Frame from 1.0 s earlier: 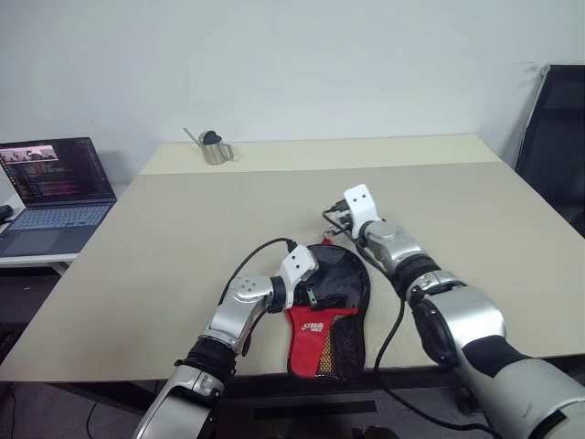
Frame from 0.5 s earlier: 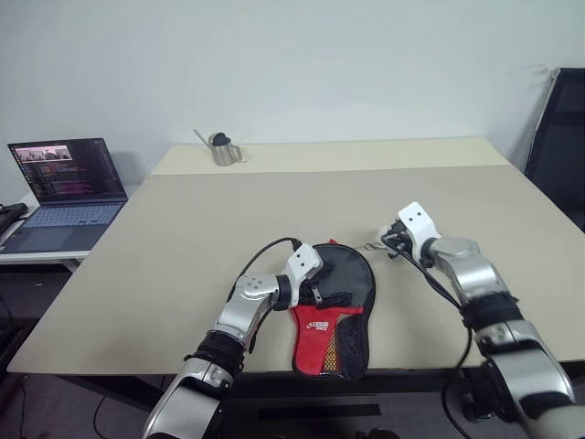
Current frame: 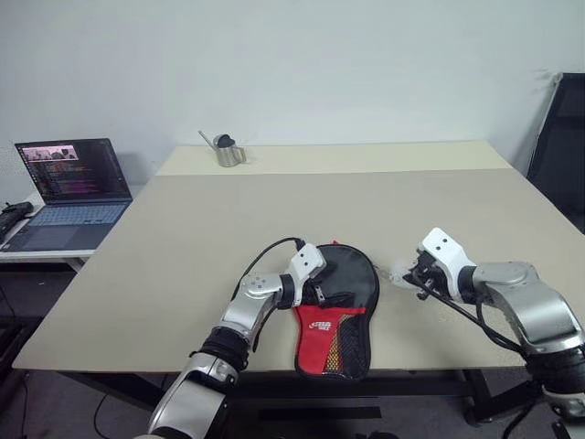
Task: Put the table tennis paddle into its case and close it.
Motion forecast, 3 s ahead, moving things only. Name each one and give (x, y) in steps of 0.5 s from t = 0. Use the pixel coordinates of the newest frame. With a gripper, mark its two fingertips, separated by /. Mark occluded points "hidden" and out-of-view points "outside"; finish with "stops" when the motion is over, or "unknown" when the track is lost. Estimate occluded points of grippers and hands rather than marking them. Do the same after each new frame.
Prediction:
white plush zipper charm: (402, 275) (406, 336) (408, 389) (402, 412) (387, 417) (352, 395) (366, 393)
left gripper: (355, 296)/(334, 267) (359, 296)/(339, 267) (363, 295)/(343, 267) (363, 295)/(343, 267) (364, 294)/(343, 267) (364, 294)/(344, 266) (346, 309)/(330, 275)
right gripper: (403, 278)/(409, 271) (408, 341)/(413, 329) (411, 394)/(415, 381) (407, 417)/(411, 405) (392, 422)/(396, 407) (380, 413)/(392, 380) (377, 320)/(390, 285)

